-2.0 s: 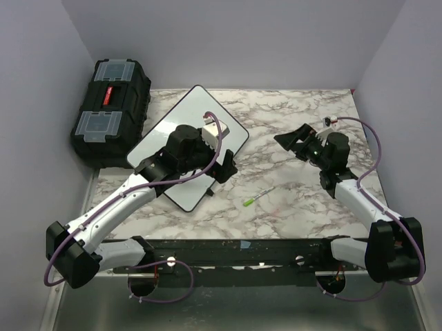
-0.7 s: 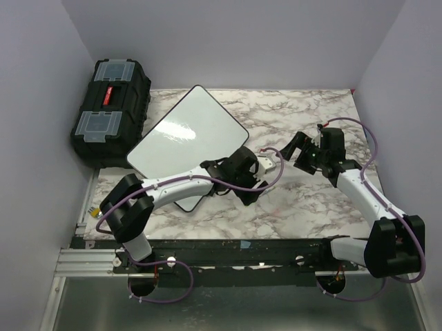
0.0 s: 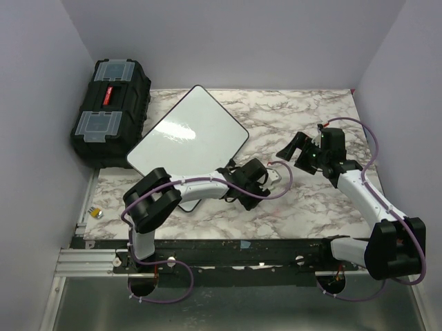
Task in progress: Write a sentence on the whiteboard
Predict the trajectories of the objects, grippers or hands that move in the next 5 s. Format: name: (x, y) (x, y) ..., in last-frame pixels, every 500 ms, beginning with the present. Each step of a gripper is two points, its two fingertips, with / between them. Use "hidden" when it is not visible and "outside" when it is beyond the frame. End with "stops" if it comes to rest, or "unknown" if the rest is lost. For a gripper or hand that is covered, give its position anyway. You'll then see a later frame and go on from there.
white marker: (261, 195) (261, 195) (261, 191) (260, 180) (264, 174) (262, 174) hidden hidden hidden hidden (247, 170)
green marker cap: hidden (249, 202) hidden hidden hidden hidden hidden hidden hidden hidden (233, 172)
robot's left gripper: (250, 198)/(255, 206) (255, 198)/(256, 200) (255, 194)/(256, 195) (251, 184)/(251, 185) (250, 180)/(251, 181) (248, 180)/(249, 181) (246, 180)/(246, 182) (244, 179)/(244, 181) (244, 179)/(244, 181) (231, 162)/(239, 181) (213, 155)/(223, 174)
robot's right gripper: (278, 154)/(295, 164) (278, 155)/(294, 164) (275, 157)/(292, 166) (268, 156)/(278, 162) (265, 161)/(267, 162) (255, 171)/(255, 171) (248, 178)/(248, 177) (247, 181)/(247, 180) (247, 180)/(247, 180) (246, 178)/(246, 178) (247, 172)/(247, 172)

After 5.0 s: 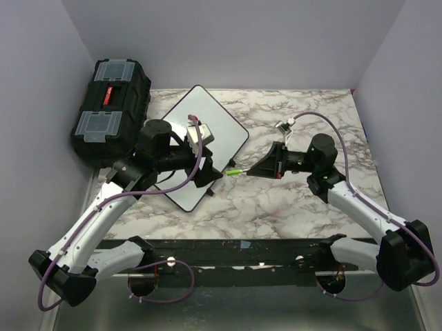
white marker: (247, 170) (249, 170) (249, 170) (249, 171) (249, 172) (249, 172) (249, 172) (251, 170) (258, 155) (282, 131) (293, 123)
green marker cap: (233, 172) (235, 173) (235, 173) (236, 173) (236, 174) (236, 174) (231, 174) (221, 172) (218, 168) hidden hidden
robot's left gripper: (213, 155)/(223, 174) (221, 166)/(226, 182) (224, 169)/(227, 179) (229, 171)/(232, 181) (235, 172)/(237, 180) (243, 176)/(243, 178) (240, 177)/(240, 178) (228, 175)/(229, 177) (224, 171)/(225, 172) (251, 172)/(252, 173) (270, 173)/(271, 175)
robot's right gripper: (247, 172)/(247, 172) (249, 173)/(249, 172) (250, 172)/(249, 172) (249, 173)/(249, 172) (249, 174)/(248, 174) (249, 175)/(248, 174) (249, 176)/(248, 175) (251, 176)/(251, 175) (257, 153)/(257, 152) (281, 127)/(282, 127) (291, 121)/(293, 122)

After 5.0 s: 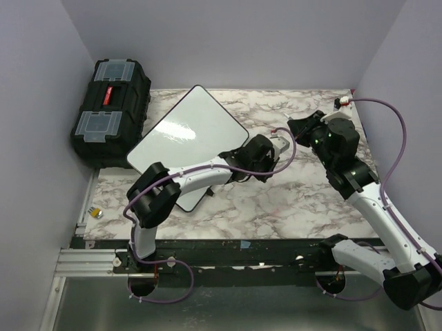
whiteboard: (189, 148) (189, 148) (189, 148) (189, 148) (189, 148) (189, 148) (189, 148) (189, 148) (195, 150) (212, 151) (226, 149)
white marker: (294, 123) (298, 126) (298, 126) (296, 121) (293, 108) (291, 108) (290, 111) (290, 114) stops
robot's left gripper: (270, 173)/(272, 175) (275, 177)/(278, 179) (270, 174)/(278, 181) (250, 165)/(264, 178) (233, 161)/(247, 179) (190, 116)/(212, 126) (149, 119)/(171, 116) (149, 123)/(165, 119) (165, 128)/(179, 125) (190, 129)/(203, 129) (210, 117)/(222, 122)
robot's right gripper: (291, 121)/(293, 122) (294, 123)/(296, 124) (295, 124)/(297, 125) (293, 121)/(295, 122) (290, 101)/(292, 102) (286, 103)/(288, 104) (286, 109)/(287, 110) (286, 112)/(288, 112) stops

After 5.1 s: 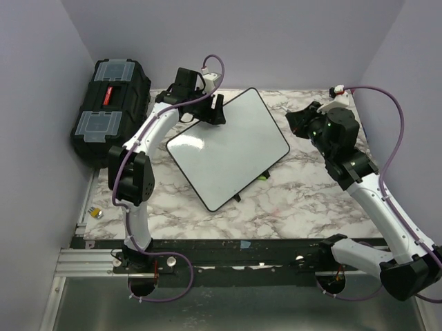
whiteboard: (229, 148) (239, 149) (240, 150) (240, 150) (240, 150) (240, 150) (240, 150) (240, 150) stops
white marker: (292, 117) (294, 117) (296, 118) (296, 118) (295, 119) (291, 122) (289, 123) (278, 126) (265, 131) (246, 140) (227, 149)
robot's left gripper: (213, 116)/(225, 121) (227, 111)/(241, 120) (225, 107)/(240, 117) (196, 84)/(216, 93) (184, 98)/(197, 100) (195, 113)/(202, 113) (207, 122)/(211, 122) (211, 127)/(212, 126) (214, 127)/(215, 127) (217, 127)/(218, 127) (220, 128)/(220, 128)
robot's right gripper: (289, 114)/(290, 114) (291, 115)/(292, 115) (292, 115)/(294, 115) (292, 116)/(294, 116) (291, 116)/(293, 117) (287, 119)/(289, 120) (285, 121)/(287, 121) (270, 125)/(272, 125) (261, 132)/(262, 132) (240, 143)/(241, 142) (219, 155)/(220, 155)

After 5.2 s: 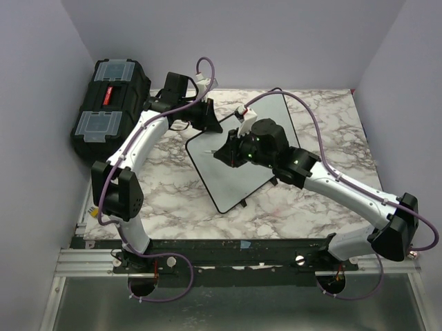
white marker: (220, 153) (218, 151) (217, 152) (219, 159) (221, 162) (221, 162) (221, 158) (223, 154) (223, 149) (223, 150) (226, 155)
robot's right gripper: (215, 154)/(217, 153) (213, 151)/(215, 150) (213, 152)/(215, 151) (215, 160)/(217, 159) (218, 164)/(220, 163) (217, 162)/(218, 161) (217, 159)/(219, 158) (221, 154)/(222, 154) (219, 150)/(221, 150) (219, 147)/(220, 147) (223, 155)/(225, 155)

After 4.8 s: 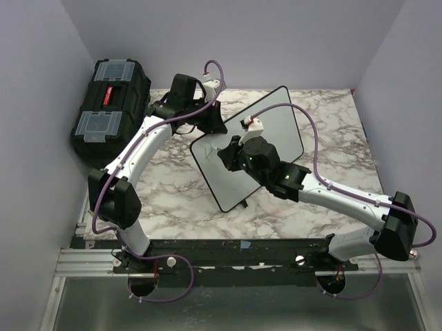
white marker: (224, 152) (227, 159) (230, 159) (233, 154) (230, 154) (230, 152) (231, 150) (229, 155) (234, 159) (237, 154) (235, 150)
robot's right gripper: (220, 151)/(222, 151) (224, 160)/(226, 159) (227, 160)/(229, 159) (229, 154)/(231, 154) (226, 154)/(228, 153) (228, 152)/(230, 152) (227, 150)/(229, 149) (224, 154)/(226, 154) (231, 159)/(233, 159) (234, 150)/(235, 150) (232, 148)/(234, 147)

